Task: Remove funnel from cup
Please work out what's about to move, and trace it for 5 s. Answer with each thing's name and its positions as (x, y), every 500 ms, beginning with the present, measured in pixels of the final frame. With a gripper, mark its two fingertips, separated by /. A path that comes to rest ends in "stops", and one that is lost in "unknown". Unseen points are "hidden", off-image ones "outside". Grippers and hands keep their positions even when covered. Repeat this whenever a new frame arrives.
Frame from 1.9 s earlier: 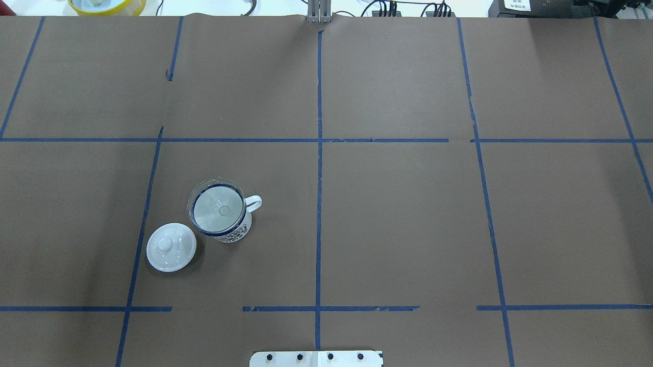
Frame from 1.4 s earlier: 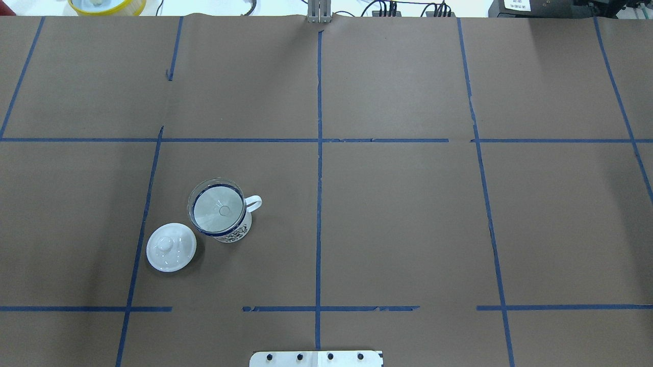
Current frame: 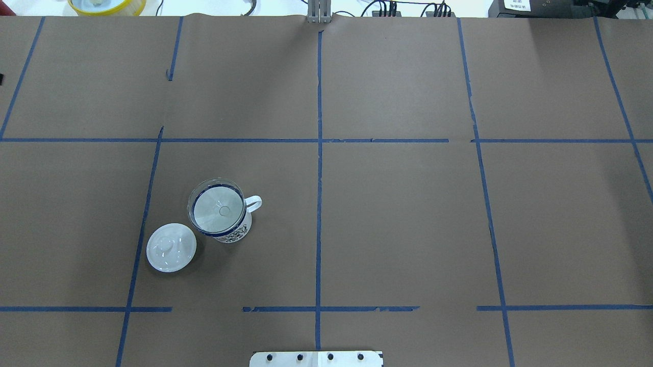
clear glass funnel: (217, 208) (217, 208) (217, 208) (217, 208) (217, 208) (217, 208) (213, 206) (206, 179) (215, 124) (209, 101) (205, 84)
robot's left gripper: outside (101, 101)/(143, 98) (184, 157)/(227, 149) (211, 191)/(253, 183) (221, 198)/(260, 192) (233, 201)/(254, 198) (241, 200)/(242, 199) (217, 169)/(219, 168) (231, 84)/(232, 83) (216, 53)/(216, 51) (201, 64)/(201, 62)

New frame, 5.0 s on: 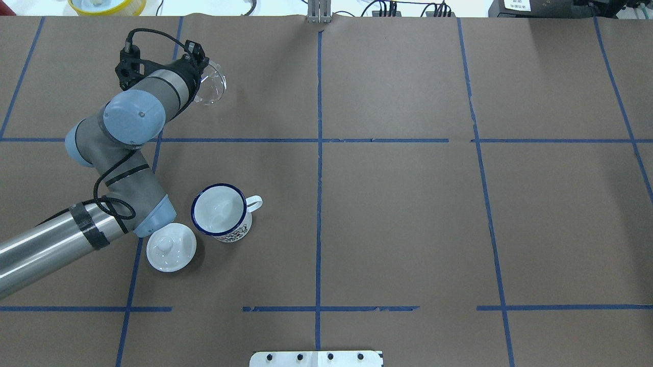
robot's left gripper: (201, 64)/(201, 62) (198, 72)/(199, 66) (199, 74)/(204, 57) (192, 94)/(215, 66) (110, 147)/(149, 134) (101, 214)/(143, 209) (137, 225)/(178, 222) (147, 237)/(186, 235) (150, 240)/(184, 239) (152, 241)/(180, 240) (153, 242)/(178, 240)

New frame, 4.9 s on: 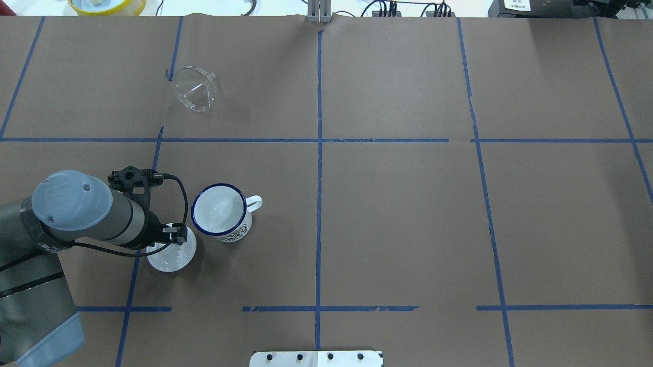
white lid with knob: (171, 248) (170, 248) (173, 236) (178, 217) (184, 198) (198, 192) (209, 196) (213, 206) (215, 210) stops
robot's left gripper: (153, 241)/(179, 240) (153, 243)/(174, 242) (155, 240)/(171, 240) (122, 221)/(141, 219) (160, 191)/(179, 189) (189, 180)/(206, 179) (197, 191)/(213, 189) (199, 198)/(216, 196) (202, 203)/(218, 201) stops

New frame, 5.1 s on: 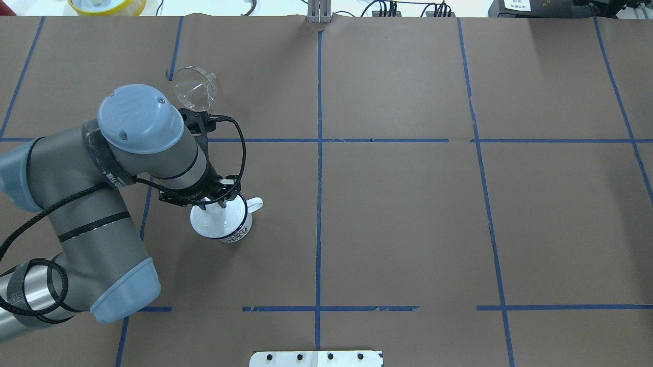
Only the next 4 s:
robot's left gripper: (205, 205)/(221, 203) (205, 206)/(226, 204) (184, 188)/(229, 182) (115, 127)/(162, 129) outside outside outside stops

